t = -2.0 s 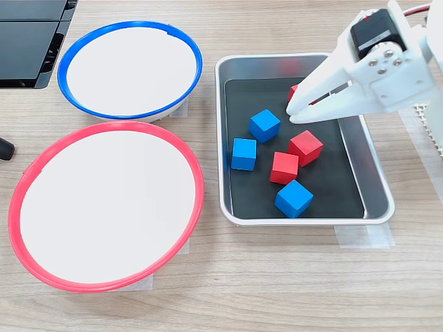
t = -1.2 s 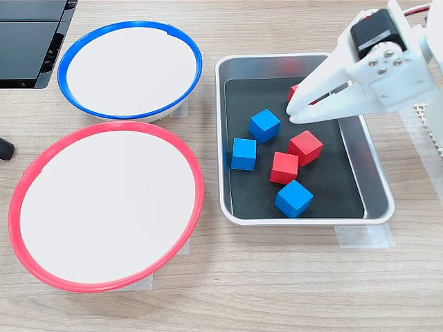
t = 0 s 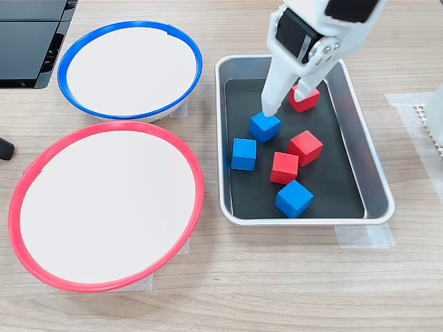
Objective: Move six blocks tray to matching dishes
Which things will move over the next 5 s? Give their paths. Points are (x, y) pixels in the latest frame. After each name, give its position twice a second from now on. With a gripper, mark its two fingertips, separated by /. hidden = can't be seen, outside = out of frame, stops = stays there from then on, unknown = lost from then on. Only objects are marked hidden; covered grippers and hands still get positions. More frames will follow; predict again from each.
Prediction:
blue block: (264, 126) (282, 114) (280, 75) (160, 59) (109, 84) stops
blue block: (244, 154) (244, 154) (244, 154) (244, 154) (244, 153) (245, 149) (247, 145) (208, 81) (154, 73) (138, 84) (138, 84)
gripper: (292, 105)/(271, 115) (270, 122)/(258, 131) (278, 66)/(269, 71) (174, 62)/(158, 62) (262, 105)/(260, 108) (260, 144)/(257, 168) (250, 140)/(247, 160) (261, 81)/(253, 86) (151, 51)/(128, 45) (286, 59)/(285, 59) (315, 88)/(289, 97)

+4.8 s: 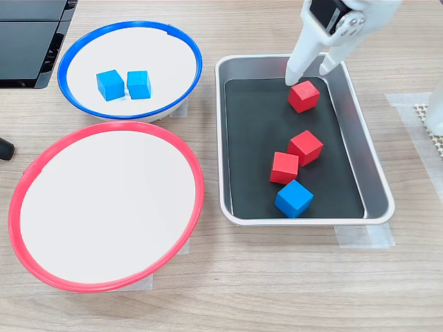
red block: (304, 96) (302, 95) (167, 150) (92, 236) (93, 234) (93, 234) (93, 234) (92, 233) (88, 233) stops
red block: (305, 148) (305, 148) (305, 148) (305, 148) (305, 148) (305, 148) (316, 138) (239, 169) (124, 210) (118, 194) (118, 194)
gripper: (317, 75)/(293, 82) (305, 97)/(298, 100) (175, 157)/(161, 157) (173, 179)/(156, 182) (304, 110)/(304, 114) (306, 126)/(329, 157) (294, 138)/(300, 147) (238, 149)/(230, 159) (150, 179)/(111, 194) (283, 137)/(283, 137) (319, 145)/(278, 139)

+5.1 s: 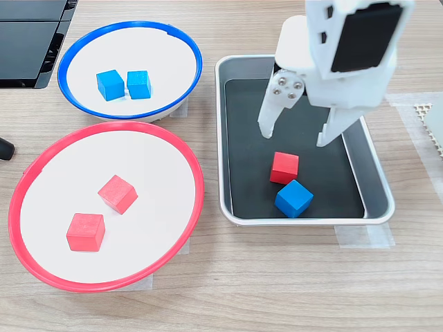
blue block: (293, 199) (293, 199) (293, 199) (293, 199) (293, 199) (293, 199) (294, 199) (296, 183) (293, 105) (145, 21) (154, 80)
red block: (86, 232) (86, 232) (86, 232) (86, 232) (86, 230) (86, 224) stops
red block: (284, 168) (286, 172) (287, 172) (196, 188) (136, 201) (123, 211) (117, 214) stops
gripper: (314, 148)/(274, 141) (302, 165)/(272, 162) (295, 171)/(283, 170) (212, 114)/(197, 111) (166, 206)/(128, 214) (293, 146)/(291, 147) (304, 175)/(276, 194) (309, 185)/(295, 196) (293, 95)/(283, 100) (156, 19)/(138, 13) (221, 22)/(221, 22)

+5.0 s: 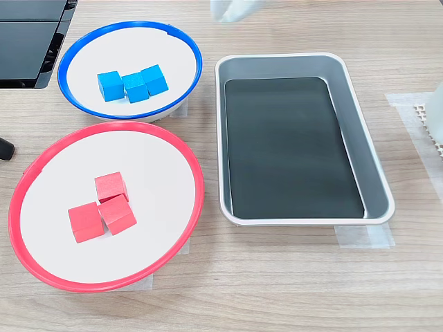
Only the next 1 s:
gripper: (221, 22)/(221, 22) (288, 90)/(288, 90) (300, 114)/(300, 114)

